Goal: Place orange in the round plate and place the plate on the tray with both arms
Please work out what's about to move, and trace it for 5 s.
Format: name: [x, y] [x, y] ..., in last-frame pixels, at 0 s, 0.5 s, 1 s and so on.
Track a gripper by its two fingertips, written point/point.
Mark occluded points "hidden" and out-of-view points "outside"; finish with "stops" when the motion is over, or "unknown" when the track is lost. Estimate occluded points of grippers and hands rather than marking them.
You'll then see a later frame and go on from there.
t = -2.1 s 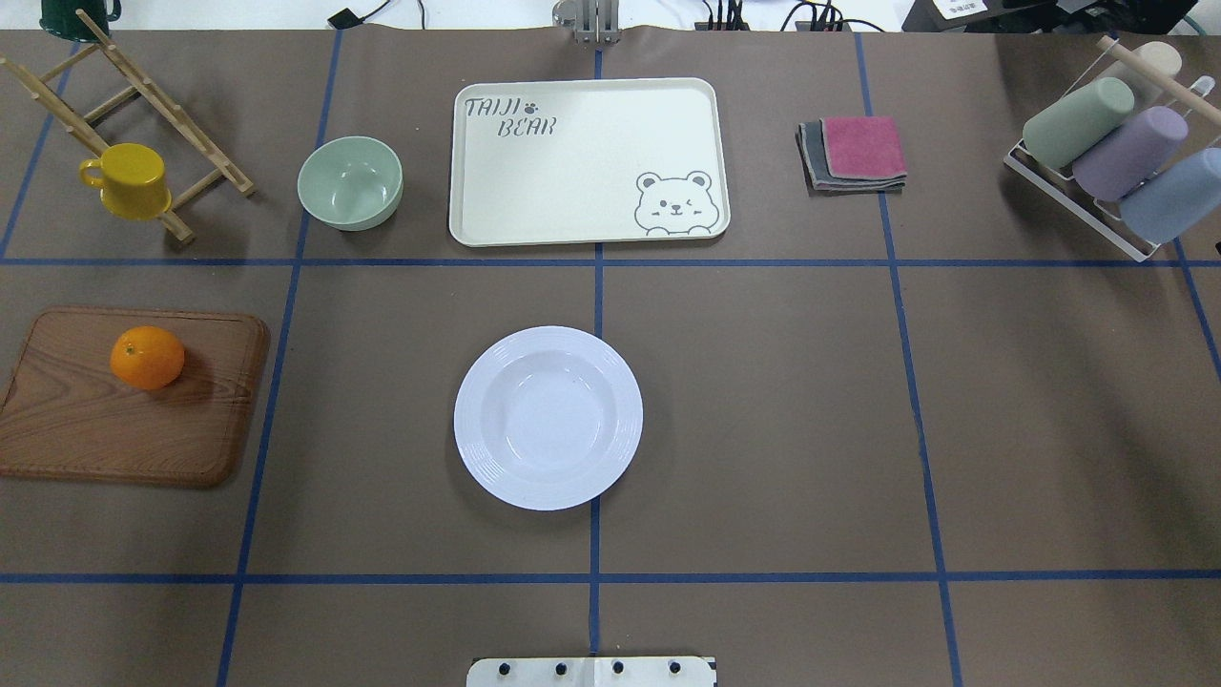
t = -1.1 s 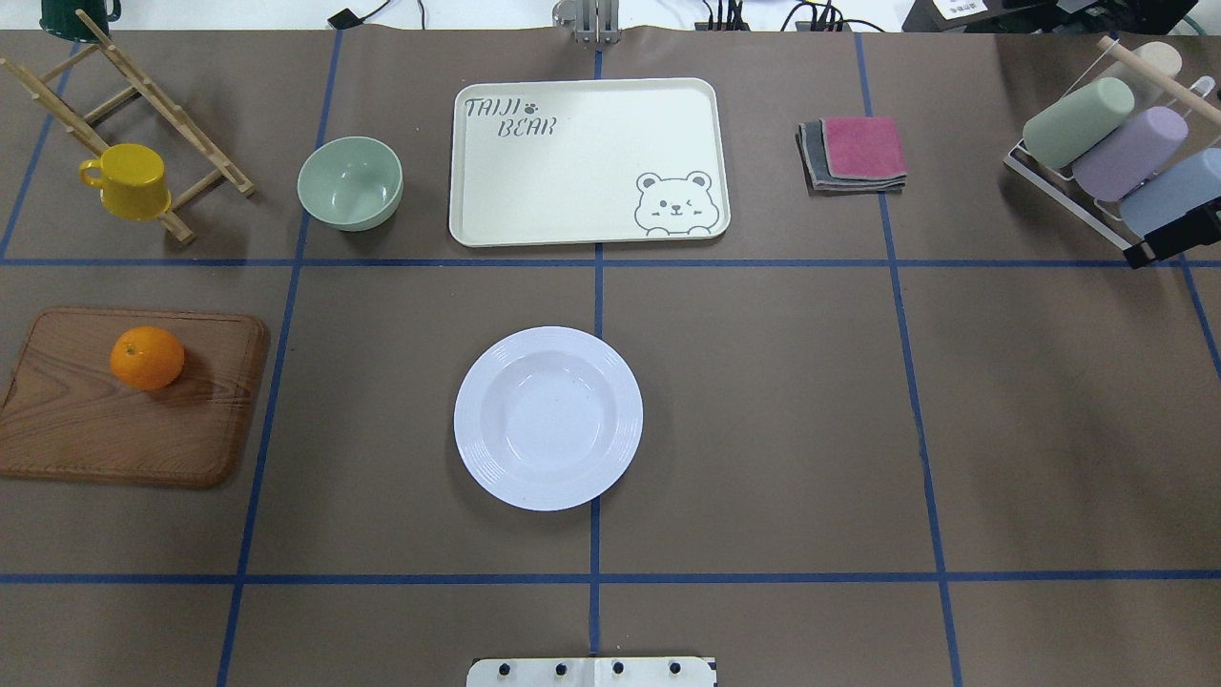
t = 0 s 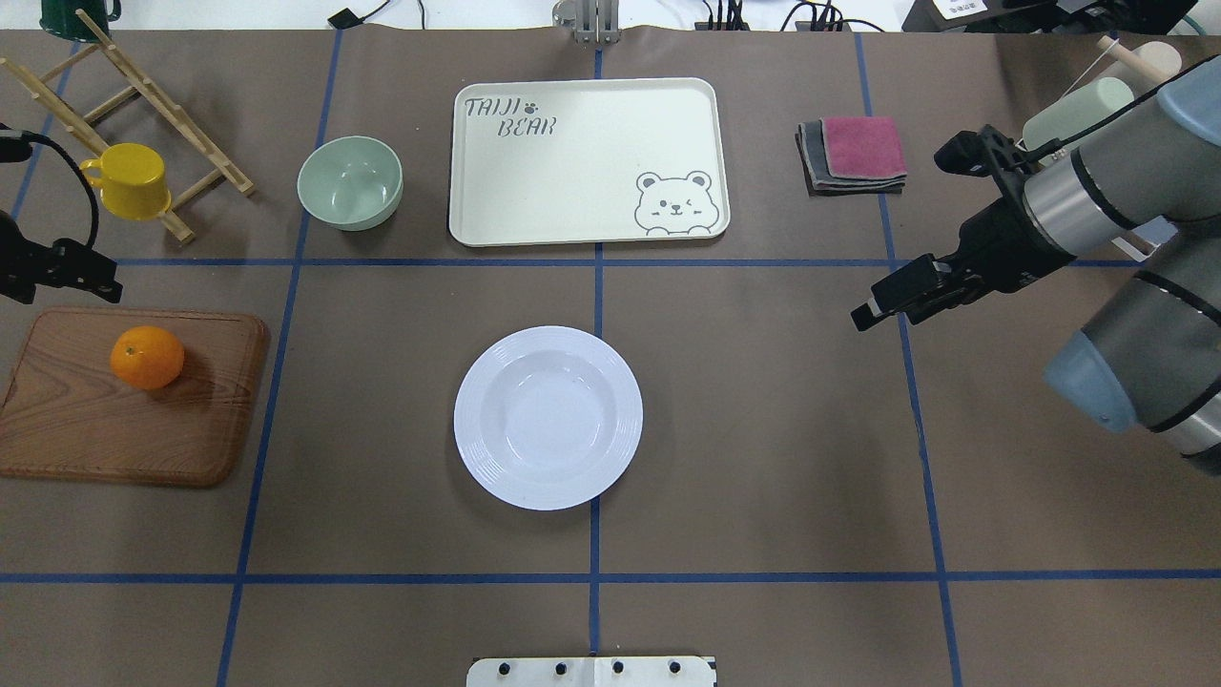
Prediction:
orange: [147, 357] [147, 357] [147, 357] [149, 359] [155, 360] [197, 357] [334, 341] [460, 365] [524, 392] [551, 400] [567, 406]
robot's left gripper: [40, 299]/[121, 299] [94, 314]/[165, 310] [112, 332]/[181, 326] [123, 353]/[193, 347] [134, 366]/[197, 362] [151, 363]/[216, 358] [310, 349]/[376, 339] [442, 374]/[505, 361] [497, 401]/[557, 390] [500, 395]/[574, 382] [458, 363]/[535, 355]
robot's right gripper: [841, 325]/[891, 322] [787, 316]/[837, 318] [776, 322]/[827, 324] [770, 333]/[821, 334] [762, 336]/[813, 336] [751, 338]/[802, 338] [698, 358]/[746, 359] [640, 391]/[686, 395] [631, 404]/[674, 409] [617, 408]/[659, 414] [612, 409]/[649, 417]

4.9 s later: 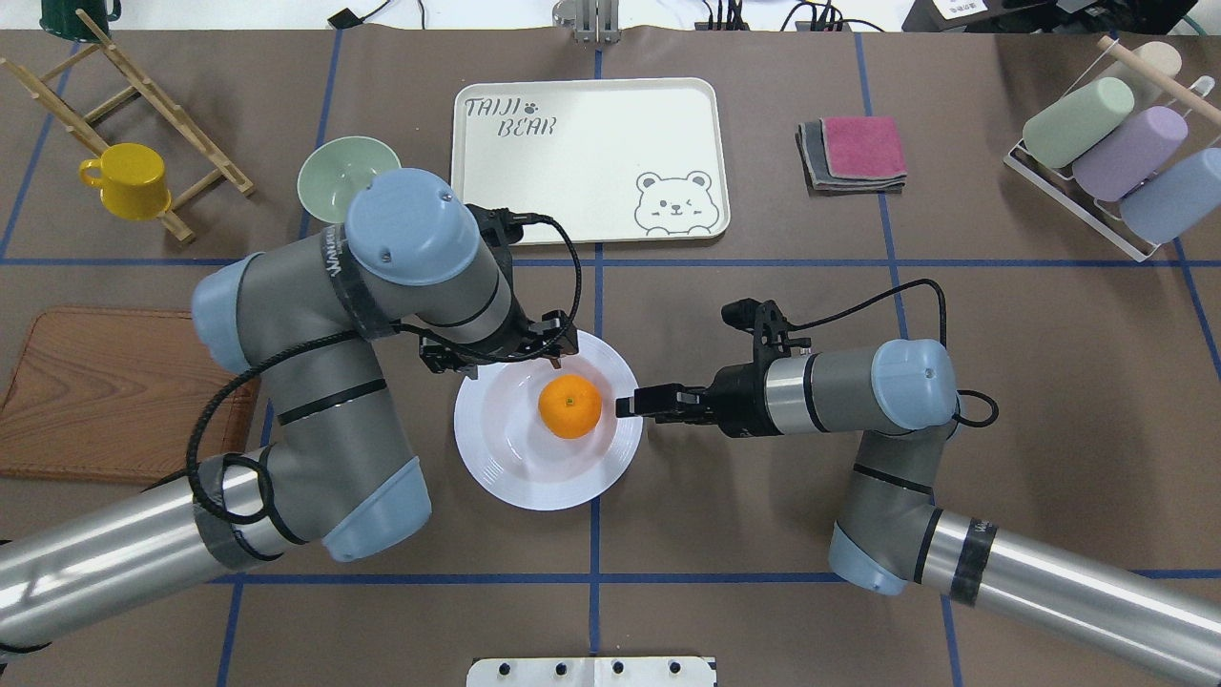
orange: [570, 406] [552, 405] [534, 404] [515, 396] [497, 365] [480, 333] [508, 205] [532, 135] [565, 129] [576, 140] [583, 151]
white round plate: [547, 418] [535, 417] [523, 417] [513, 410] [509, 377] [506, 345] [532, 218] [551, 149] [580, 140] [590, 153] [594, 166]
robot's left gripper: [476, 371]/[552, 361] [400, 333]/[476, 331] [361, 317]/[438, 318] [352, 310]/[428, 312] [305, 294]/[381, 301] [184, 244]/[257, 262] [111, 220]/[185, 244] [98, 216]/[172, 240] [97, 216]/[171, 240] [95, 214]/[169, 238] [87, 207]/[162, 231]
robot's right gripper: [615, 410]/[653, 417] [594, 411]/[628, 419] [591, 412]/[604, 415] [586, 406]/[588, 407] [582, 389]/[584, 390] [583, 323]/[584, 325] [595, 222]/[596, 224] [604, 173]/[606, 176] [627, 163]/[628, 166] [631, 183]/[633, 186] [623, 189]/[656, 218]

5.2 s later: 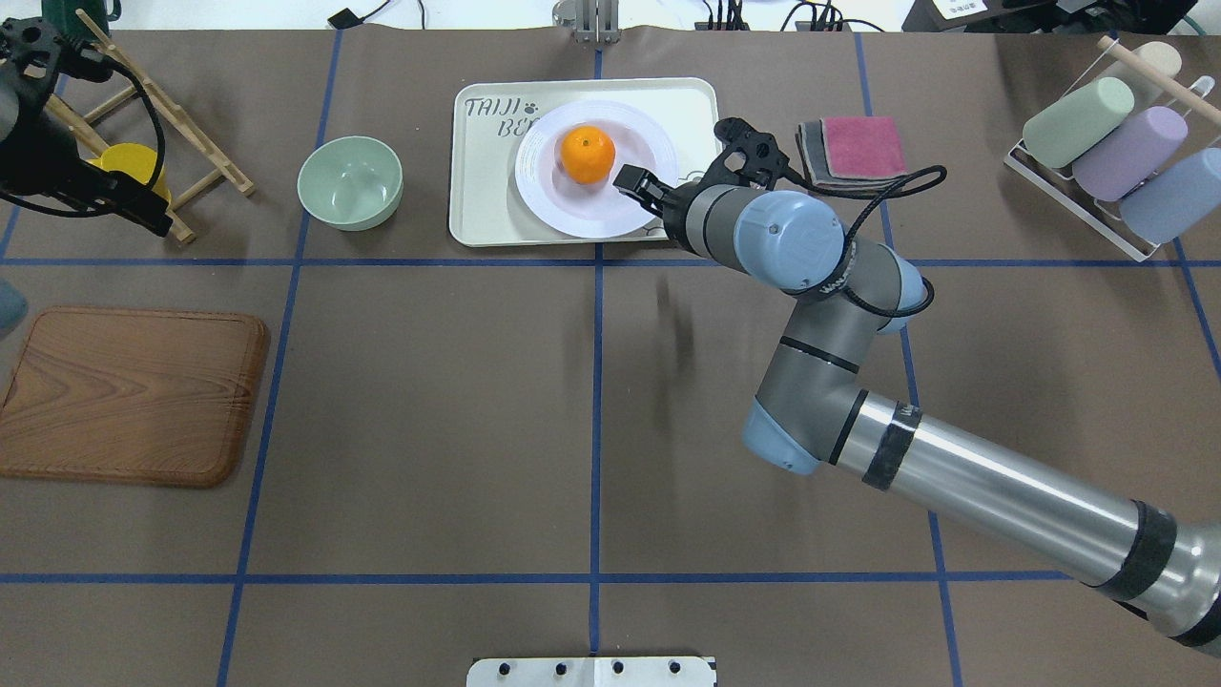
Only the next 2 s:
robot's left gripper: [85, 206]/[160, 230] [66, 205]/[142, 229] outside outside outside
robot's right gripper: [627, 190]/[677, 225] [696, 190]/[760, 214] [860, 180]/[945, 176] [1043, 185]/[1129, 171] [1198, 213]/outside

